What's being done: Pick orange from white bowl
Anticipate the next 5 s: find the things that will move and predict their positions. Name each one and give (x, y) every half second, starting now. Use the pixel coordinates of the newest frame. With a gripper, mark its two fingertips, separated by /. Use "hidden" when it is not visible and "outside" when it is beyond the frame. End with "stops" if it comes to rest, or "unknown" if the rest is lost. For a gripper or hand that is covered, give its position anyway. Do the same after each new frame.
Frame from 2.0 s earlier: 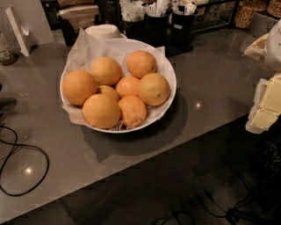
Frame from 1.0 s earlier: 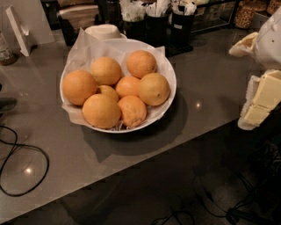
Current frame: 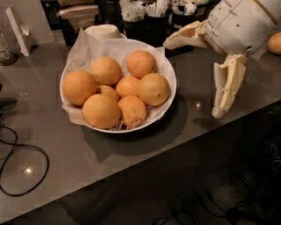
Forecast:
robot gripper: (164, 45)/(216, 116) (153, 45)/(206, 113) (149, 48)/(195, 111) (148, 52)/(186, 109) (148, 55)/(182, 108) (149, 55)/(181, 106) (150, 54)/(176, 102) (150, 56)/(173, 100) (152, 65)/(166, 98) (150, 66)/(164, 103) (150, 62)/(166, 106)

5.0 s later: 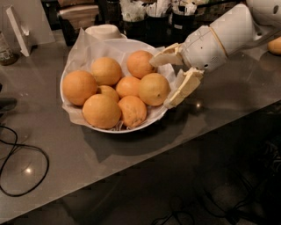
robot gripper: (150, 62)/(166, 106) (150, 64)/(162, 101) (150, 68)/(157, 96) (151, 68)/(156, 103) (152, 69)/(154, 103) (157, 71)/(156, 104) (157, 73)/(155, 105) (156, 73)/(154, 105) (155, 73)/(153, 105) (153, 73)/(151, 104) (152, 73)/(150, 104)

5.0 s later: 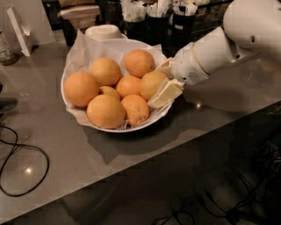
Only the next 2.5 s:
yellowish orange: (155, 87) (155, 84) (156, 80) (166, 76) (169, 83) (168, 91)
robot gripper: (152, 73)/(150, 104) (150, 71)/(149, 102) (150, 66)/(151, 99) (156, 56)/(164, 100) (151, 62)/(169, 113) (147, 68)/(169, 122)

